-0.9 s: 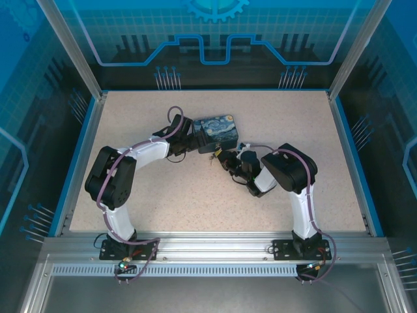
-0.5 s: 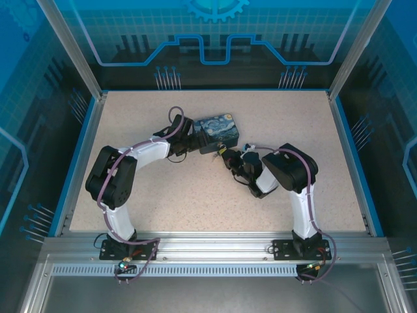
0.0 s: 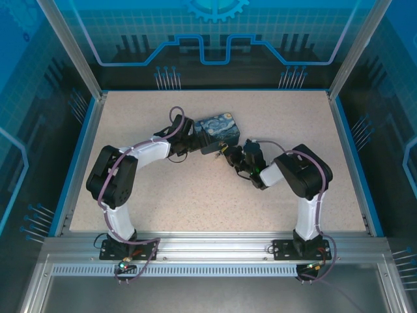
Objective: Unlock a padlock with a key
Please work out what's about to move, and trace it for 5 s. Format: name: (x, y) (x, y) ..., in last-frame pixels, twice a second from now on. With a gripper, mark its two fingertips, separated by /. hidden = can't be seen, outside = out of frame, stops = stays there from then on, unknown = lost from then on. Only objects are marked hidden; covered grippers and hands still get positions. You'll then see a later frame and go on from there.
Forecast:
small blue padlock with keys: (222, 151) (227, 152) (231, 152) (243, 159) (256, 167) (265, 170) (271, 171) stops
robot's left gripper: (186, 146)/(204, 141) (186, 146)/(204, 141) (185, 146)/(204, 140) (178, 146)/(198, 142) (165, 141)/(187, 135) (159, 148)/(181, 141) (157, 149)/(180, 143) (139, 146)/(163, 141) (129, 145)/(154, 144) (128, 147)/(151, 146) (132, 144)/(154, 144)
robot's right gripper: (226, 149)/(227, 150) (232, 150)/(232, 151) (235, 149)/(235, 150) (244, 150)/(245, 151) (261, 163)/(262, 164) (274, 171)/(277, 175) (282, 165)/(294, 179) (286, 157)/(301, 172) (295, 145)/(316, 157) (285, 147)/(309, 152) (277, 148)/(299, 149)

